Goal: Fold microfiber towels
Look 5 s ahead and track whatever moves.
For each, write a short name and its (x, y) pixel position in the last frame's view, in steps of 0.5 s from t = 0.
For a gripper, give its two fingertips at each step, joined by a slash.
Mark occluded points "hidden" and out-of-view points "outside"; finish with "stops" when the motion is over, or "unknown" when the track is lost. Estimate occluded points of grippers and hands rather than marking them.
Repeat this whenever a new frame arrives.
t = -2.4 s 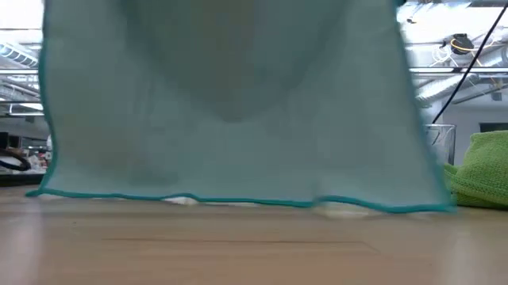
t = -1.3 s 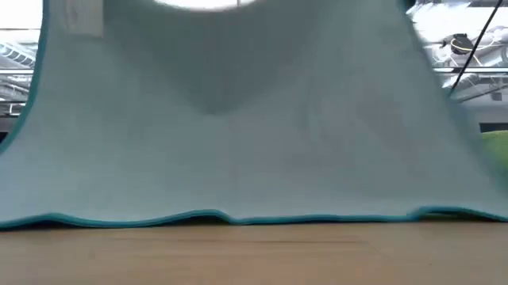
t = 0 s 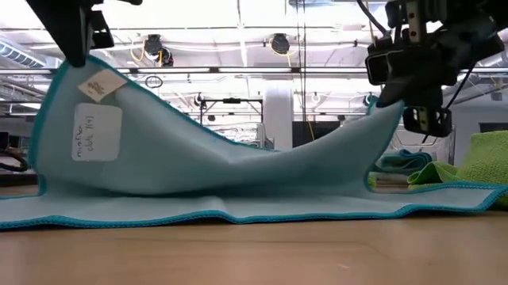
light blue microfiber towel with teal trim: (226, 176) (218, 179) (218, 177) (221, 173) (221, 175) (218, 180) (217, 182) (216, 184) (218, 189) (225, 197) (221, 196)
robot's left gripper: (80, 68)/(79, 67) (72, 77)/(71, 77) (61, 96)/(61, 95) (39, 90)/(39, 90) (41, 89)/(40, 88) (46, 84)/(45, 83) (51, 85)/(50, 84) (51, 85)/(50, 84) (48, 84)/(47, 83) (51, 80)/(47, 76) (46, 75)/(42, 70)
robot's right gripper: (376, 108)/(376, 108) (398, 138)/(398, 138) (379, 122)/(379, 122) (394, 118)/(394, 119) (403, 124)/(403, 125) (412, 152)/(413, 152) (412, 138)/(412, 139) (417, 145)/(417, 146) (424, 136)/(428, 156) (428, 101)/(431, 127) (459, 89)/(459, 119)

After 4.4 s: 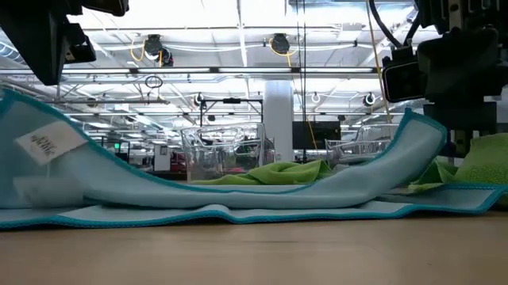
green waffle-weave towel: (487, 176) (487, 175) (487, 175) (487, 175) (487, 175) (487, 175) (487, 175) (487, 175) (488, 175) (498, 179) (495, 176)
robot's left gripper: (50, 84)/(46, 81) (45, 74)/(41, 69) (84, 79)/(82, 75) (52, 118)/(52, 114) (55, 140)/(56, 135) outside outside outside outside outside outside
robot's right gripper: (428, 101)/(431, 127) (444, 95)/(446, 123) (403, 62)/(410, 86) (374, 109)/(383, 126) (352, 111)/(362, 126) (353, 104)/(364, 120) (369, 131)/(379, 142) (394, 175)/(397, 178) (405, 167)/(408, 170) (468, 166)/(470, 171) outside

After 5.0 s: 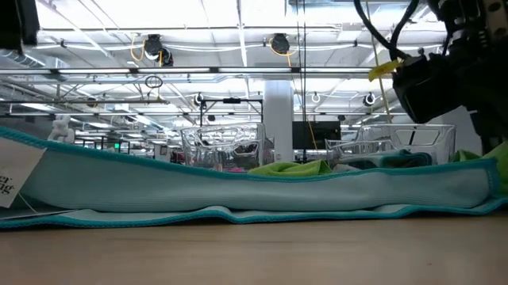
light blue microfiber towel with teal trim: (230, 194) (230, 194) (230, 194) (230, 199) (230, 199) (230, 199) (232, 199) (235, 201) stops
robot's left gripper: outside (101, 76)/(101, 74) (167, 141)/(167, 139) (153, 108)/(152, 107) (155, 131)/(156, 131) (151, 147)/(152, 145) (161, 177)/(161, 176) (113, 196)/(113, 195) (106, 149)/(106, 145) (116, 96)/(116, 90) (49, 156)/(54, 146)
robot's right gripper: outside (401, 98)/(404, 103) (307, 68)/(309, 72) (284, 88)/(286, 92) (288, 97)/(290, 100) (300, 135)/(302, 138) (286, 151)/(289, 155) (287, 146)/(290, 150) (311, 138)/(314, 143) (335, 109)/(338, 114) (323, 115)/(325, 119)

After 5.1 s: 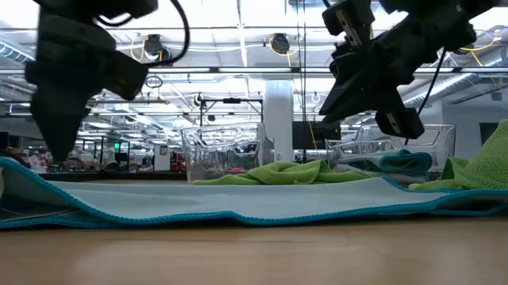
light blue microfiber towel with teal trim: (238, 202) (238, 202) (238, 202) (237, 202) (230, 203) (220, 203) stops
robot's left gripper: (58, 160)/(64, 149) (51, 171)/(52, 154) (32, 198)/(26, 185) (40, 196)/(30, 183) (2, 200)/(0, 198) (36, 152)/(36, 151) (35, 146)/(35, 145) (41, 149)/(41, 148) (43, 150)/(43, 149) (44, 150)/(44, 150) (49, 152)/(49, 152)
robot's right gripper: (321, 116)/(323, 120) (315, 120)/(317, 124) (314, 123)/(317, 126) (313, 124)/(315, 127) (313, 123)/(315, 127) (297, 99)/(299, 103) (265, 15)/(266, 20) outside outside outside outside

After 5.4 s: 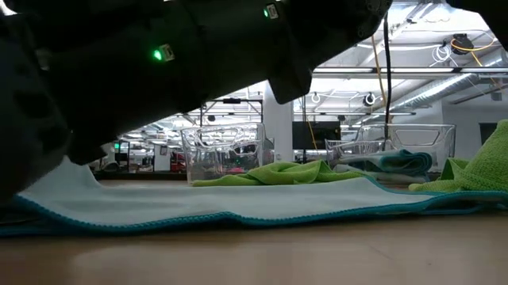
light blue microfiber towel with teal trim: (218, 203) (218, 203) (222, 203) (214, 149) (210, 112) (207, 78) (205, 58) (205, 89) (206, 120) (184, 139) (193, 129)
robot's left gripper: (52, 152)/(52, 152) (57, 155)/(57, 154) (58, 154)/(58, 153) (87, 43)/(87, 42) outside outside outside outside outside outside outside
robot's right gripper: outside outside outside (7, 29)/(9, 30) outside outside outside outside outside outside/(289, 26) outside

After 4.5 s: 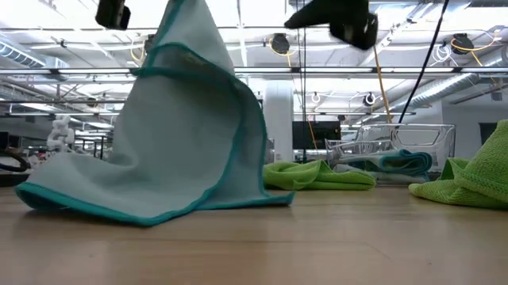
light blue microfiber towel with teal trim: (184, 139) (193, 129) (202, 111) (189, 108) (133, 104) (87, 108) (64, 112) (59, 109) (74, 93) (138, 61) (184, 40)
robot's right gripper: outside/(289, 26) outside outside/(161, 1) outside outside outside outside outside outside outside outside

